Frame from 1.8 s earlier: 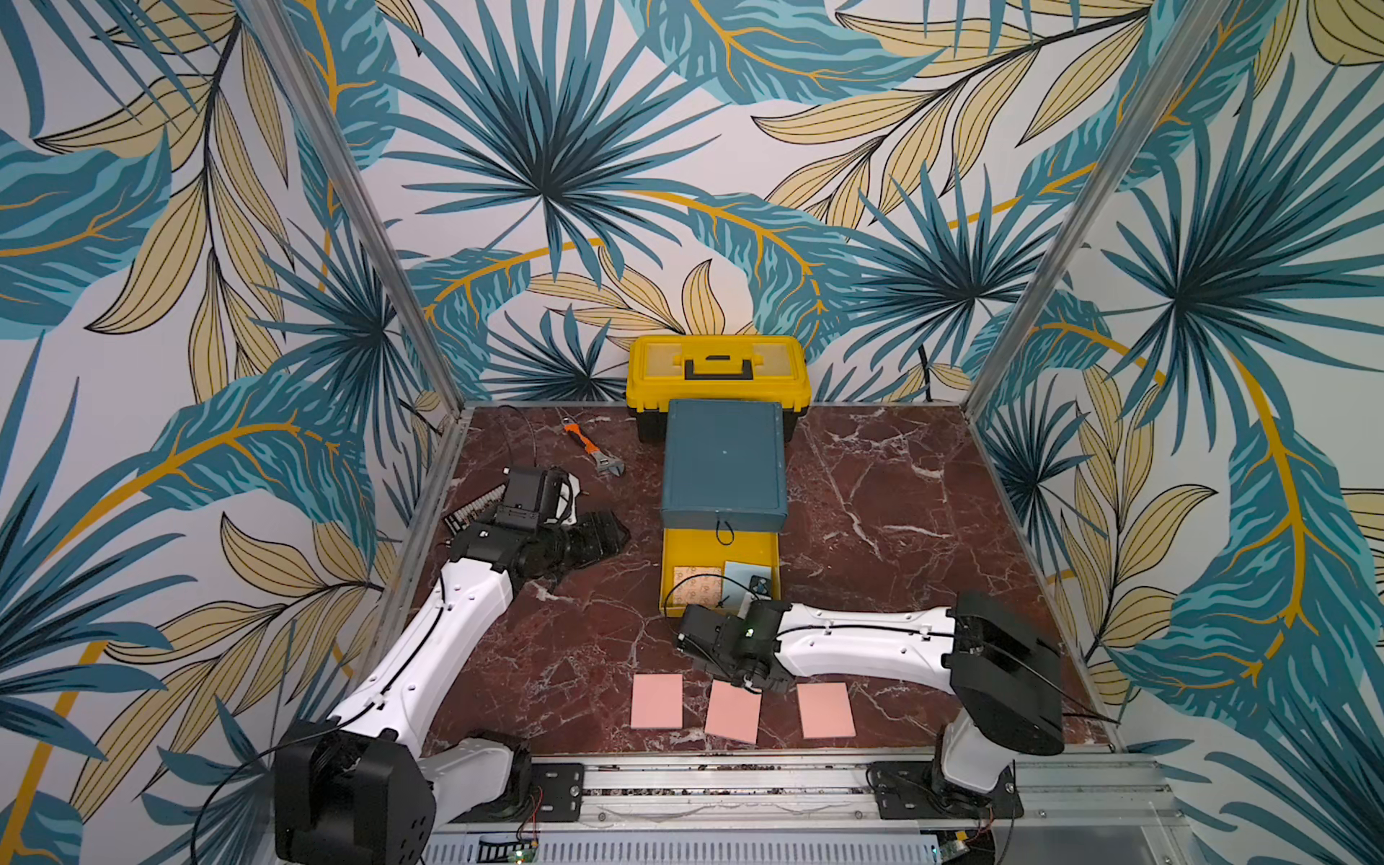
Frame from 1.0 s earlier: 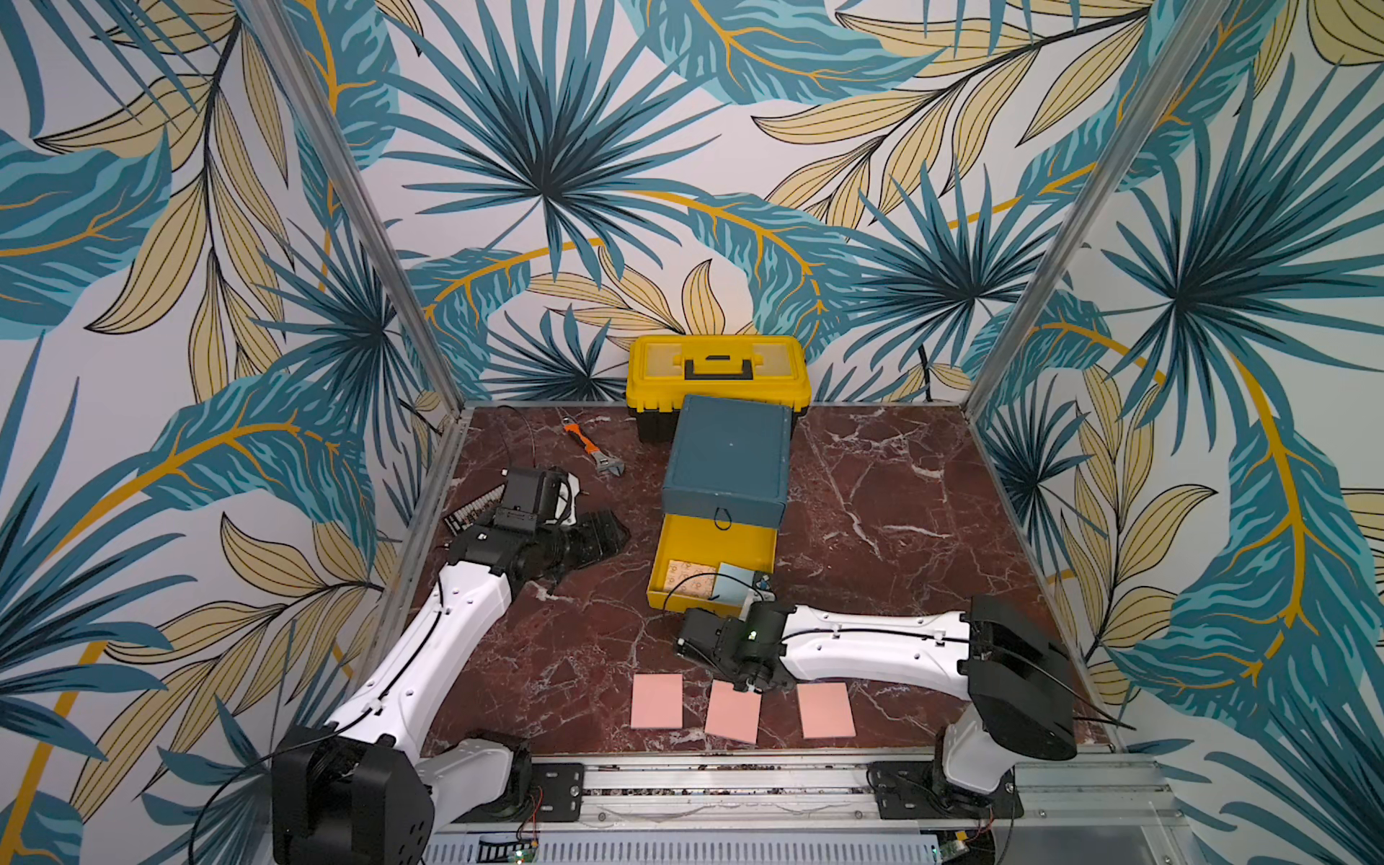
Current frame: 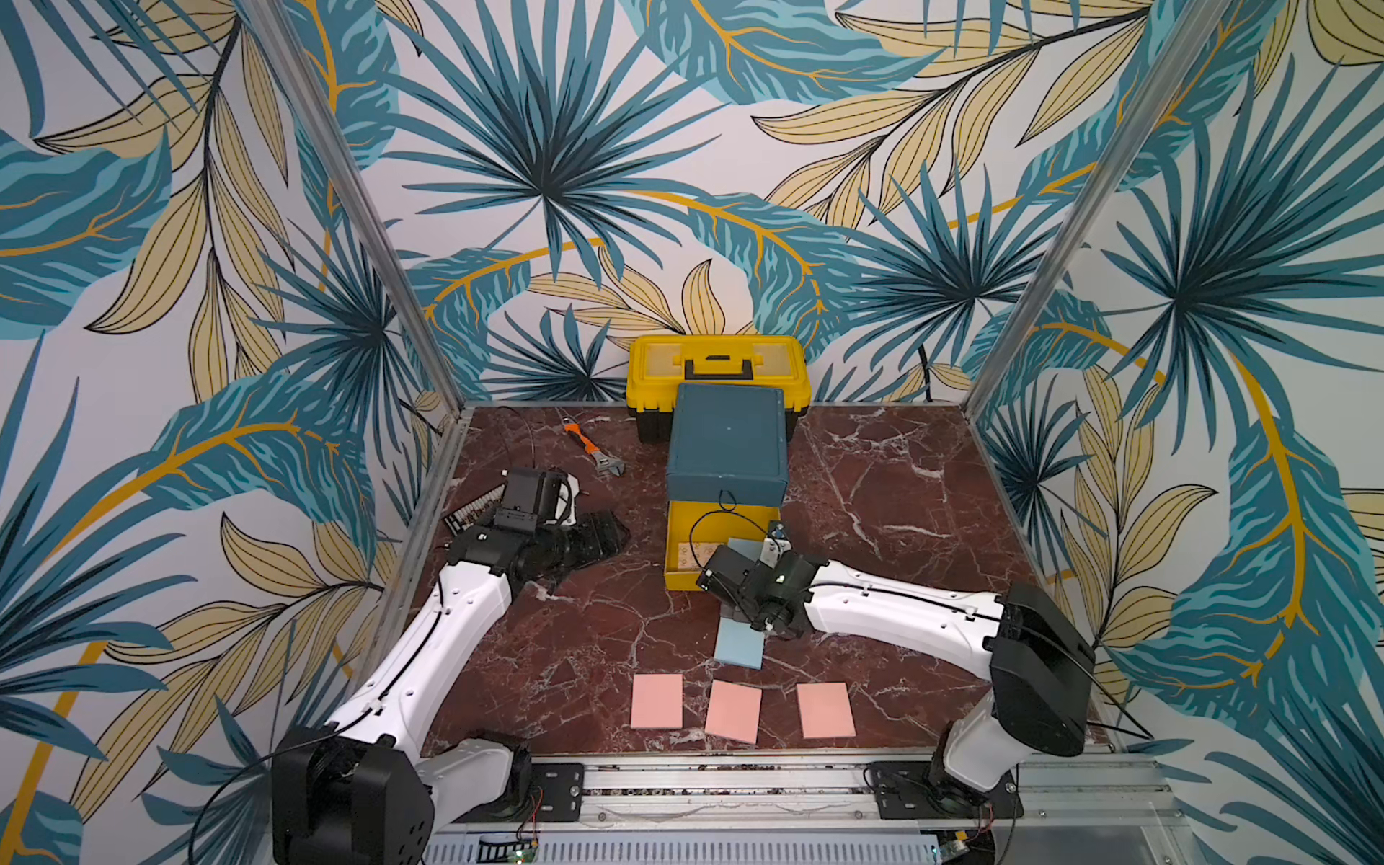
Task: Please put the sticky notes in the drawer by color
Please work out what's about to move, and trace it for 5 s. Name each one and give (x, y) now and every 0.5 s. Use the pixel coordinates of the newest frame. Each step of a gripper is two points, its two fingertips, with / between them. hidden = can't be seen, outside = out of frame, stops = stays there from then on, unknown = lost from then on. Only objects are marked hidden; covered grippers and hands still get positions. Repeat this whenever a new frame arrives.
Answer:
right gripper: (720, 612)/(787, 636) (712, 655)/(783, 673) (706, 666)/(779, 687) (705, 666)/(777, 687) (705, 663)/(775, 683) (707, 660)/(770, 677) (709, 660)/(763, 675) (709, 655)/(763, 668) (711, 628)/(765, 638) (706, 587)/(760, 594) (697, 566)/(751, 570)

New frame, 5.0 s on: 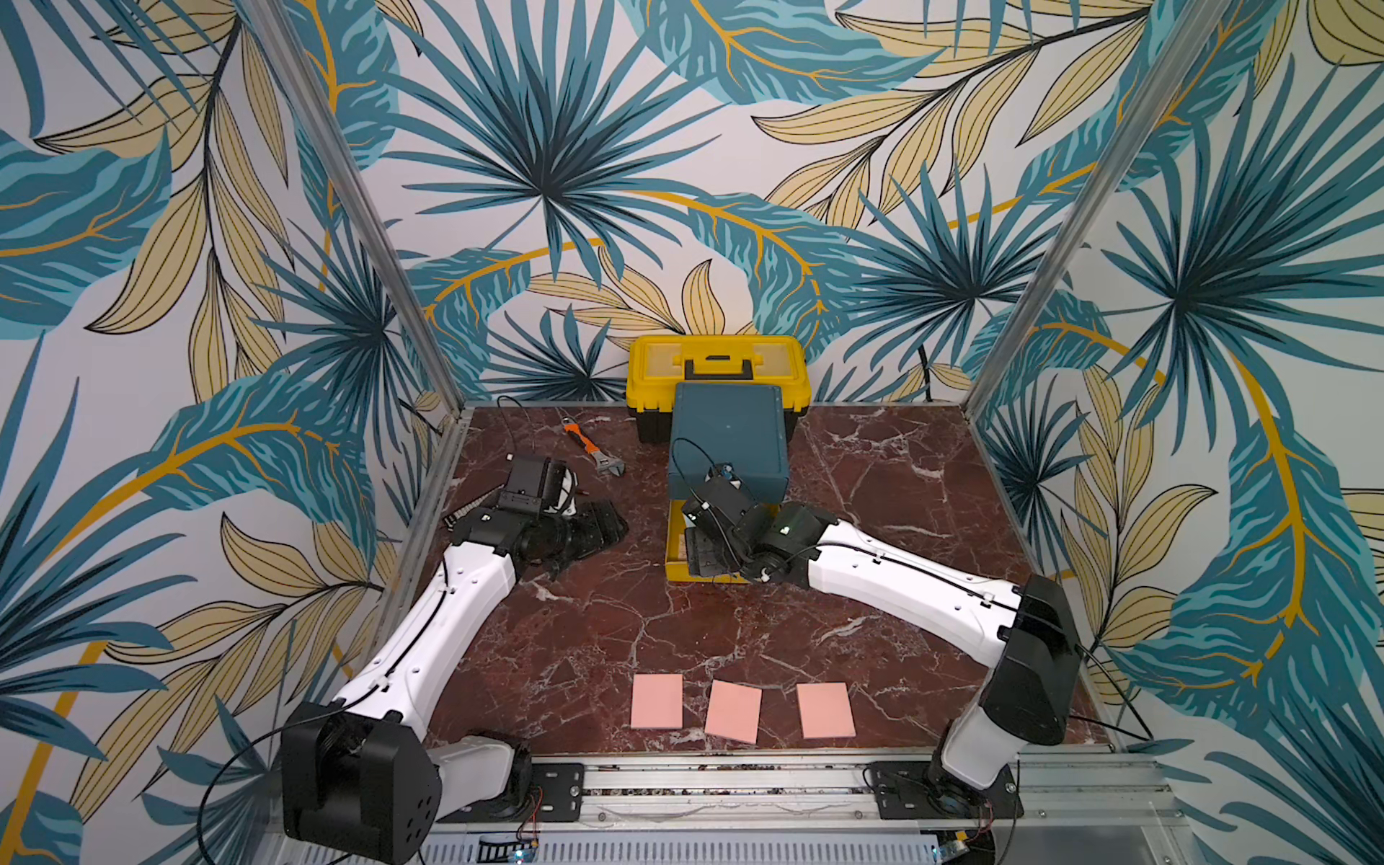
blue sticky note pad: hidden hidden hidden hidden (724, 541) (724, 541) (726, 531) (725, 513) (722, 494) hidden hidden
yellow drawer with pull loop: (724, 543) (724, 543) (724, 543) (724, 543) (724, 543) (724, 543) (726, 534) (724, 518) (720, 501) (720, 486) (720, 480)
right gripper: (696, 564)/(750, 569) (699, 560)/(752, 564) (699, 568)/(759, 573) (725, 598)/(758, 604) (743, 621)/(756, 627) (739, 616)/(752, 623) (735, 595)/(748, 602) (726, 574)/(739, 580) (717, 557)/(730, 562) (716, 544)/(729, 549) (719, 537)/(732, 541)

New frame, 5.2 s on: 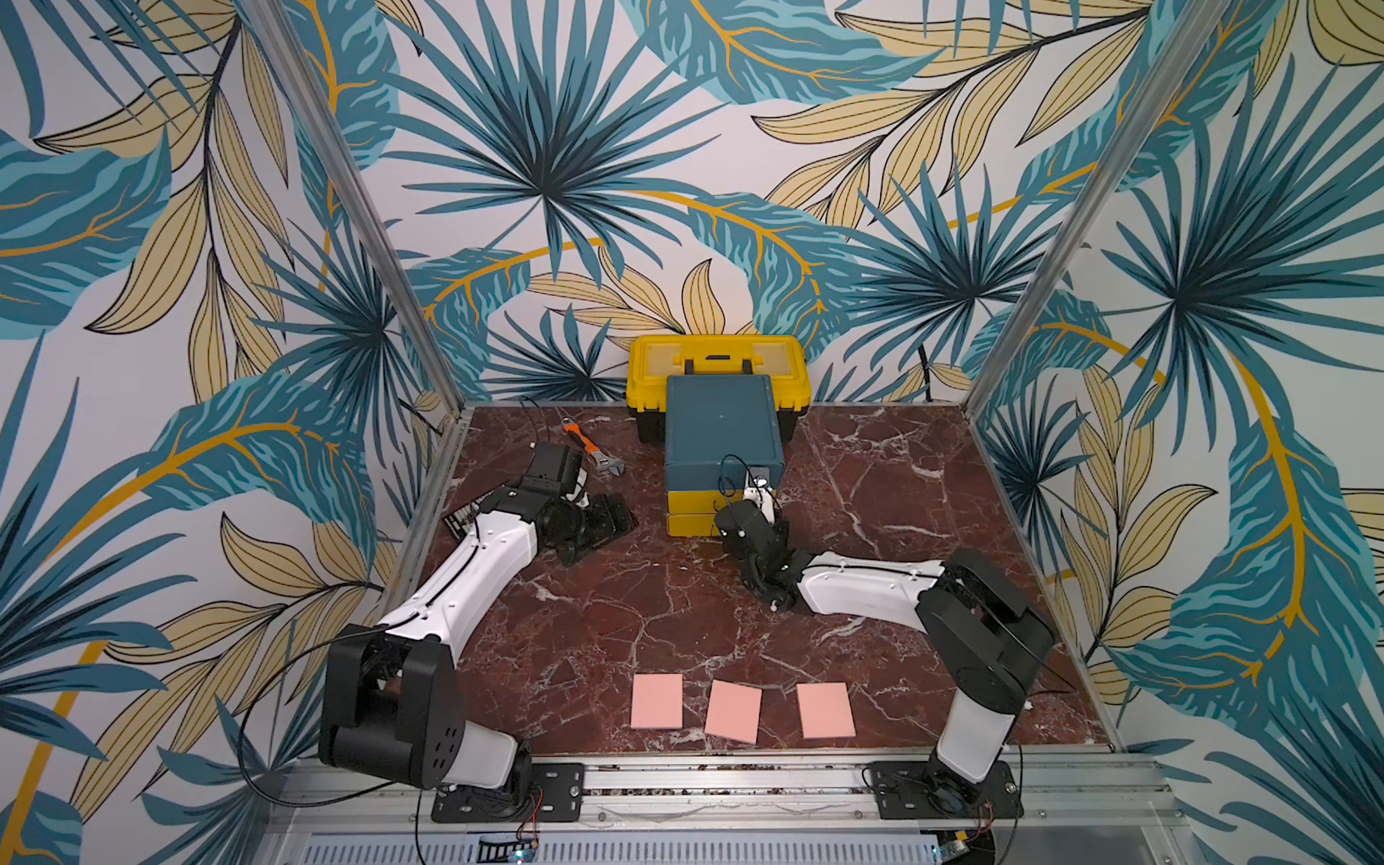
right gripper: (720, 534)/(733, 538) (747, 536)/(755, 544) (753, 555)/(757, 565) (729, 555)/(736, 558) (714, 549)/(724, 545) (714, 533)/(727, 531) (714, 530)/(726, 529) (714, 529)/(724, 528) (714, 528)/(722, 526) (715, 530)/(721, 528) (715, 543)/(721, 541)

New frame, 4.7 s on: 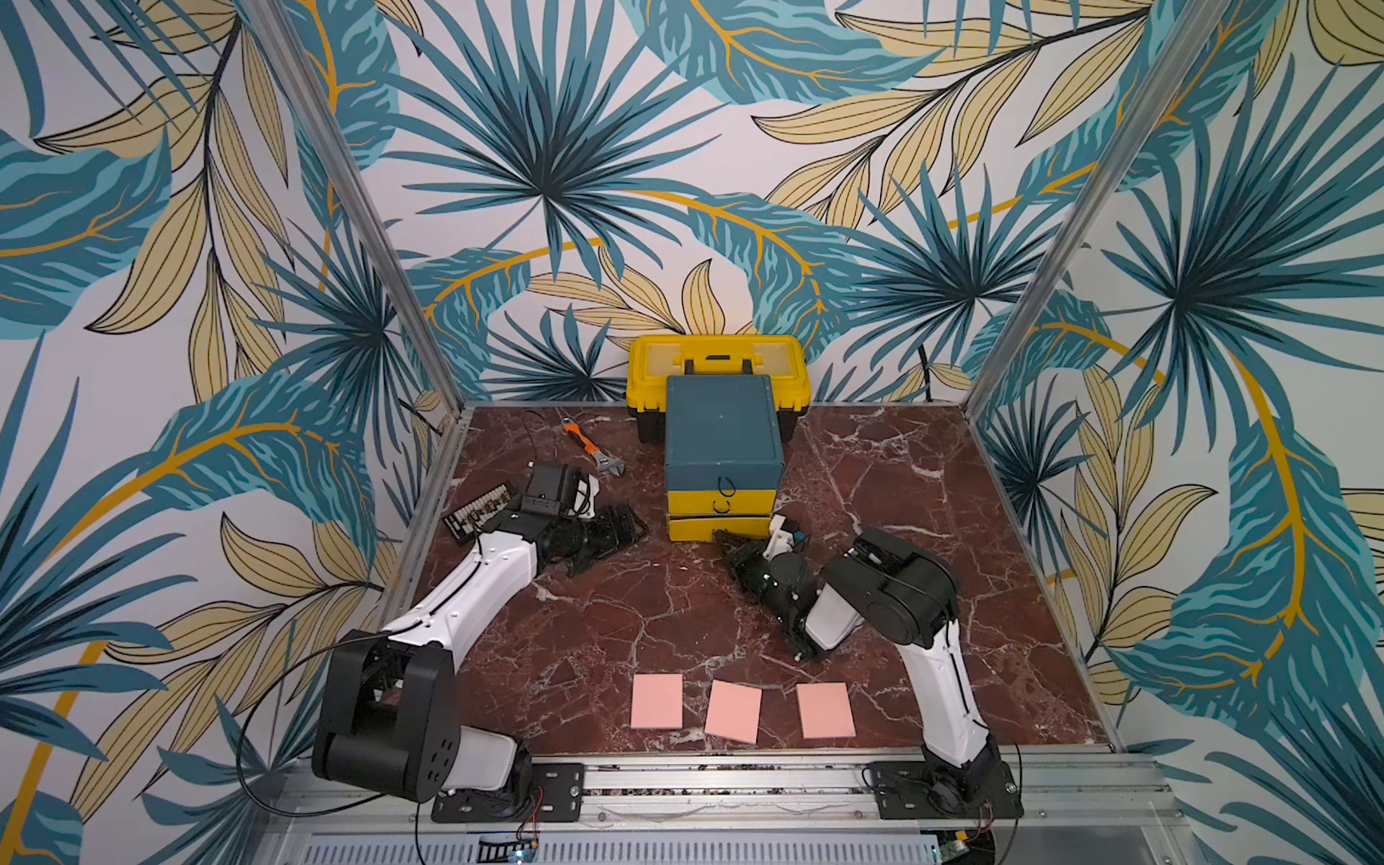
yellow drawer with pull loop: (720, 508) (720, 523) (720, 534) (720, 543) stops
right gripper: (716, 534)/(722, 532) (714, 551)/(720, 549) (714, 567)/(720, 564) (714, 578)/(720, 576) (714, 584)/(720, 582) (714, 590)/(720, 588) (707, 595)/(719, 591) (712, 599)/(722, 593) (784, 648)/(815, 657) (807, 689)/(861, 700) (798, 714)/(870, 720)

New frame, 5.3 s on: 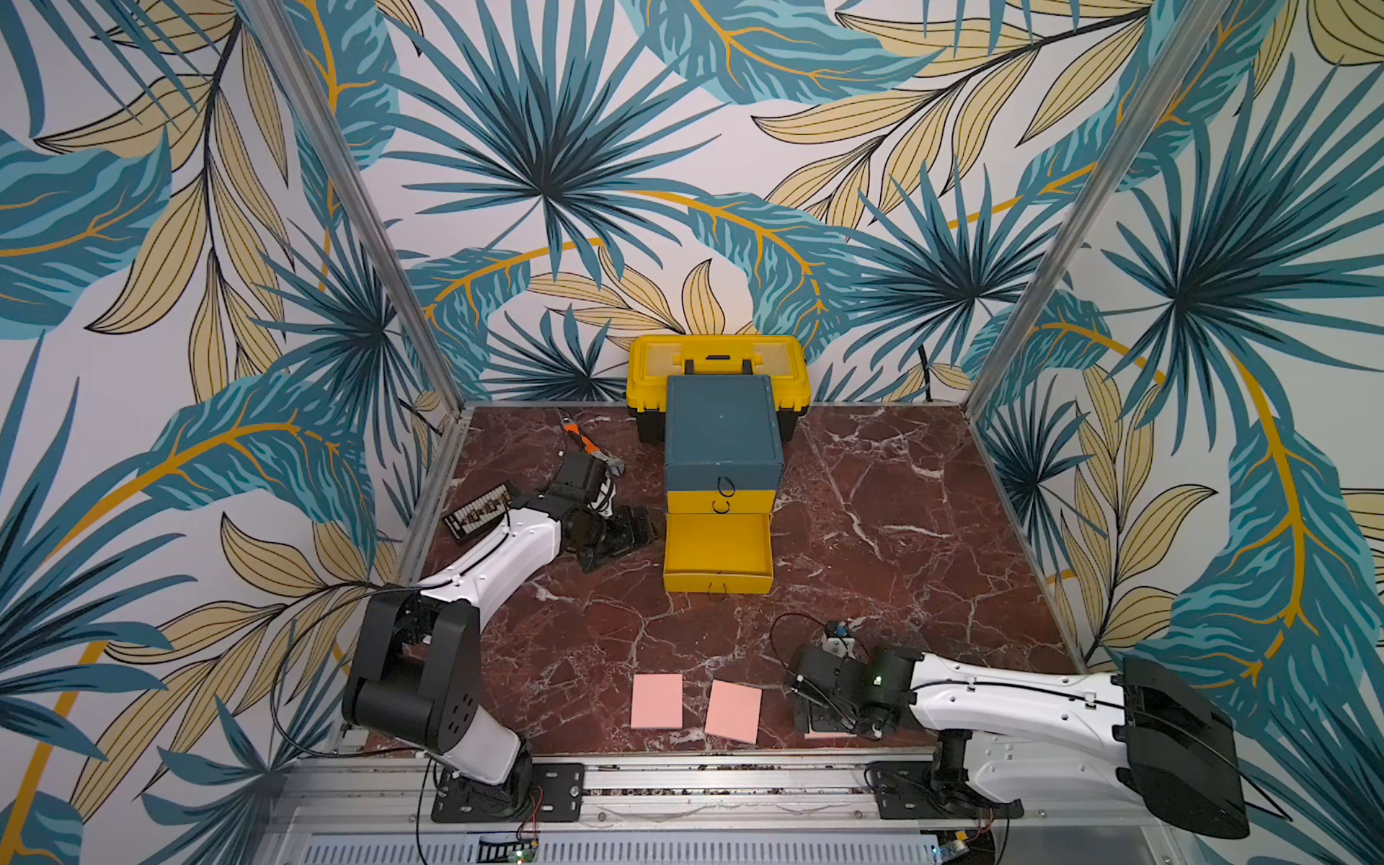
right gripper: (796, 722)/(872, 727) (796, 720)/(863, 723) (798, 720)/(859, 722) (798, 716)/(855, 719) (768, 658)/(822, 662) (721, 598)/(775, 602) (705, 577)/(757, 582) (702, 572)/(753, 577) (699, 567)/(748, 573) (717, 587)/(773, 599) (736, 608)/(797, 625)

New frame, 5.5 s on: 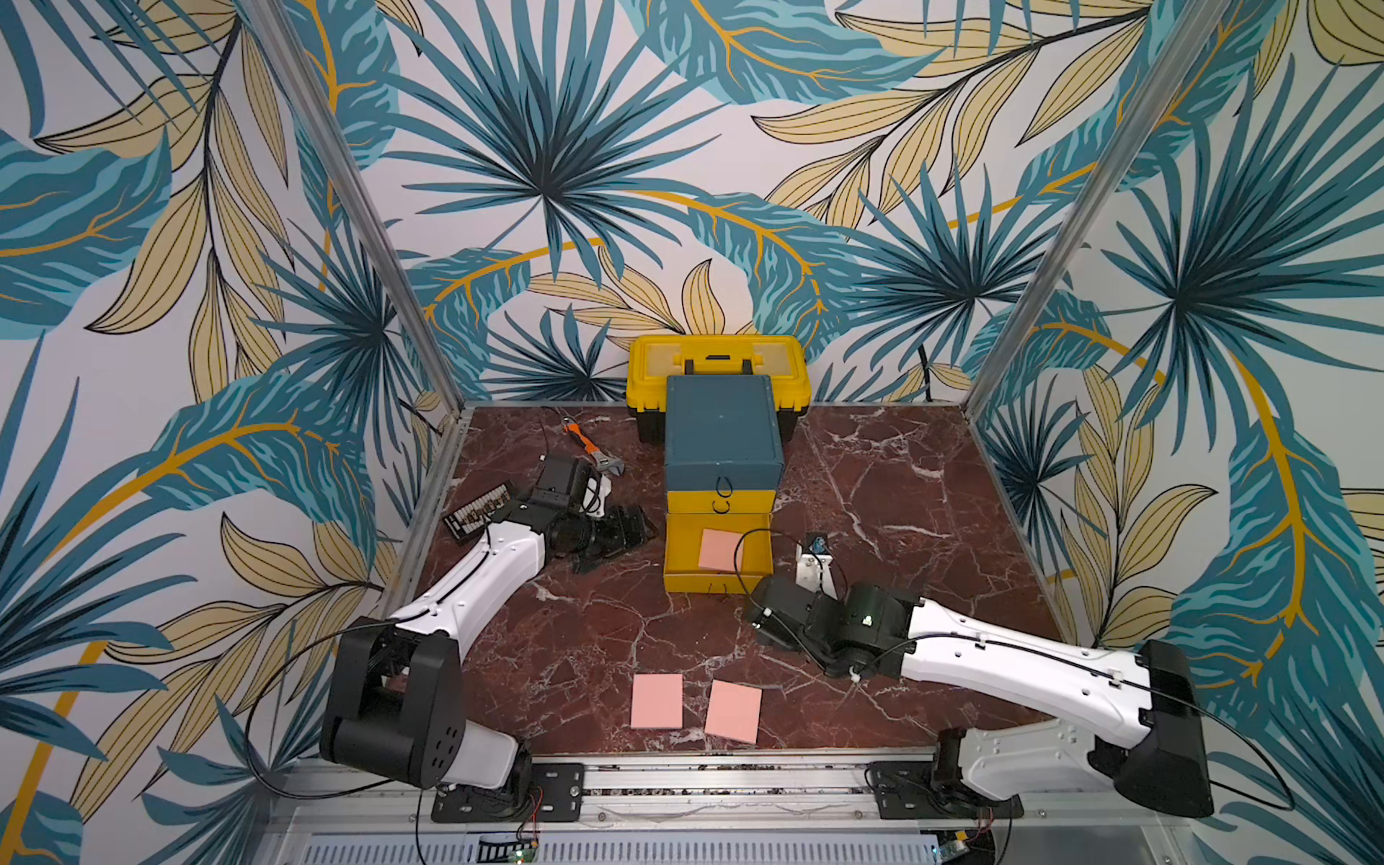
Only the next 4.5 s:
right gripper: (755, 629)/(822, 651) (715, 693)/(787, 711) (695, 717)/(773, 731) (696, 722)/(779, 735) (696, 721)/(780, 734) (694, 720)/(776, 732) (694, 718)/(769, 729) (686, 716)/(753, 724) stops

